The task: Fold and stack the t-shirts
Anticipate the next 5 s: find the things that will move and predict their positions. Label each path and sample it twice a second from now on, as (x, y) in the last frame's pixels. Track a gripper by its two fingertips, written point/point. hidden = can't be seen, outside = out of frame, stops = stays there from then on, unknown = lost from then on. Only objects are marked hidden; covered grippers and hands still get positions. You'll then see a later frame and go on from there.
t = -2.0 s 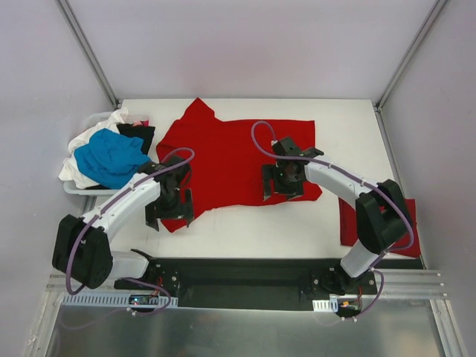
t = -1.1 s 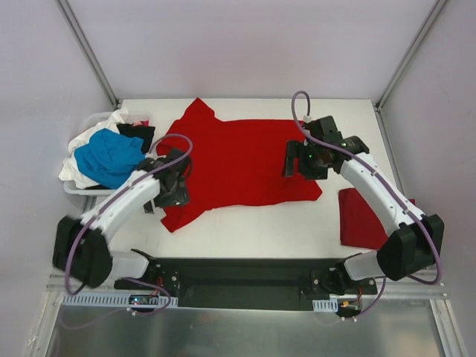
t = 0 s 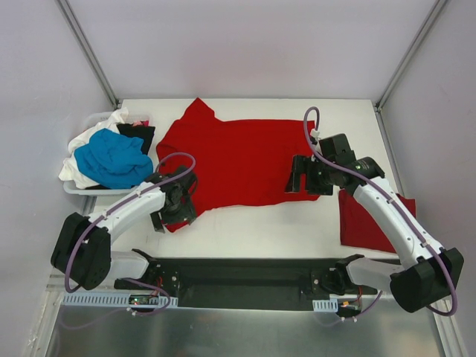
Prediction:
robot's left gripper: (163, 230)/(186, 223) (177, 228)/(190, 225) (186, 215)/(192, 214) (181, 215)/(191, 212) (181, 204)/(191, 203) (183, 200)/(193, 200) (181, 200)/(192, 201) (183, 199)/(194, 199) (190, 197)/(200, 197) (176, 217)/(187, 215) (158, 241)/(170, 238)
robot's right gripper: (286, 190)/(307, 192) (294, 197)/(313, 200) (307, 205)/(326, 212) (301, 189)/(317, 197) (302, 180)/(316, 189) (311, 186)/(326, 197) (311, 186)/(311, 186) (313, 184)/(313, 184) (312, 195)/(328, 204) (302, 194)/(323, 203) (298, 199)/(319, 207)

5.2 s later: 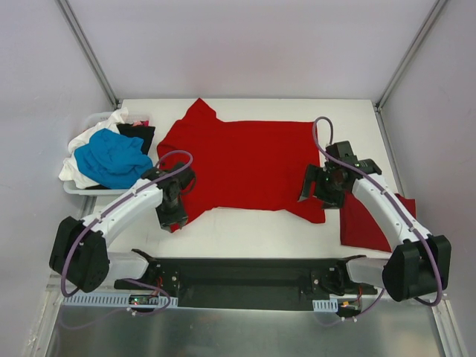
robot's left gripper: (169, 229)/(177, 227) (156, 221)/(167, 214) (160, 230)/(171, 224) (173, 226)/(184, 221) (183, 206)/(183, 206) (187, 168)/(188, 168) (177, 163)/(180, 162) (173, 179)/(185, 175) (184, 195)/(189, 194) (193, 185)/(205, 184) (194, 183)/(206, 181)

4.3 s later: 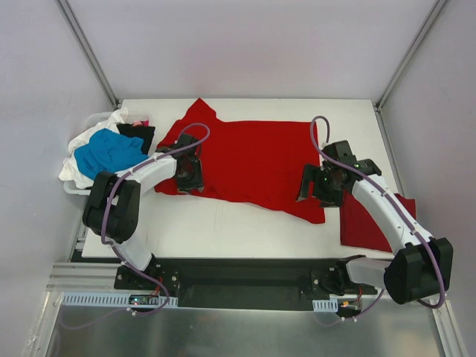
robot's left gripper: (191, 192)/(201, 190) (194, 181)/(206, 180) (197, 170)/(209, 168) (195, 163)/(207, 161) (181, 188)/(194, 186) (194, 166)/(205, 165) (169, 172)/(179, 170) (172, 158)/(182, 155) (171, 165)/(181, 162) (175, 165)/(179, 164) (173, 167)/(187, 163)

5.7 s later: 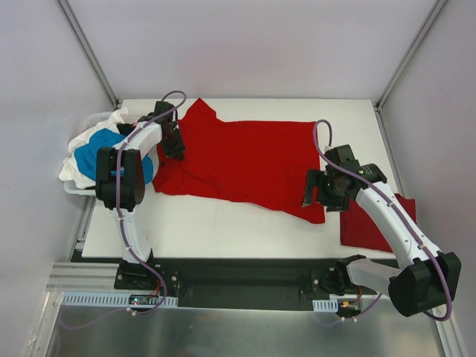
robot's left gripper: (184, 158)/(184, 158) (180, 151)/(180, 151) (176, 145)/(177, 145) (178, 151)/(178, 151) (176, 160)/(177, 159) (177, 162)/(177, 162) (177, 166)/(178, 166) (177, 167)/(177, 166) (177, 167)/(177, 166) (173, 155)/(173, 155) (167, 155)/(167, 154)
robot's right gripper: (303, 205)/(327, 209) (303, 205)/(326, 209) (300, 206)/(323, 210) (311, 218)/(331, 227) (315, 201)/(327, 215) (316, 206)/(327, 221) (314, 204)/(324, 219) (306, 211)/(308, 214) (312, 210)/(312, 210) (317, 191)/(317, 191) (322, 174)/(322, 174)

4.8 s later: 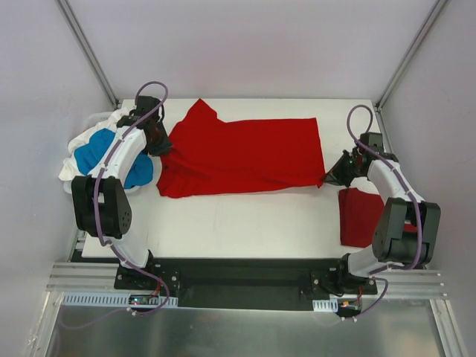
robot's left gripper: (168, 153)/(168, 153) (167, 156)/(167, 156) (165, 154)/(166, 154) (166, 153)/(166, 153) (156, 152)/(167, 148) (166, 160)/(172, 158) (170, 162)/(180, 158) (176, 187)/(185, 184) (176, 208)/(184, 205) (185, 175)/(186, 175) (187, 186)/(187, 186)
robot's right gripper: (322, 180)/(322, 180) (321, 177)/(321, 177) (322, 175)/(322, 175) (330, 161)/(335, 166) (330, 163)/(332, 166) (325, 158)/(331, 165) (313, 161)/(321, 168) (301, 171)/(308, 177) (301, 183)/(309, 190) (303, 170)/(303, 170) (302, 179)/(302, 179)

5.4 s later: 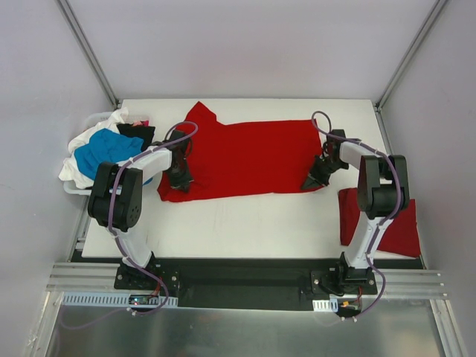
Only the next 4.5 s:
red t-shirt: (238, 157) (238, 157) (238, 157) (238, 157) (237, 159) (237, 163) (238, 166) (242, 170) stops
robot's left gripper: (186, 191)/(186, 190) (187, 190)/(187, 190) (186, 185)/(186, 185) (183, 171)/(183, 171) (184, 174)/(184, 174) (181, 185)/(181, 185) (183, 182)/(184, 182) (183, 182)/(183, 182) (178, 173)/(181, 173) (182, 129)/(195, 123)
robot's right gripper: (302, 188)/(302, 188) (321, 172)/(321, 172) (324, 184)/(324, 184) (306, 166)/(306, 166) (305, 178)/(305, 178) (309, 188)/(309, 188) (303, 199)/(303, 199) (314, 206)/(314, 206) (313, 180)/(323, 185) (296, 132)/(314, 143)

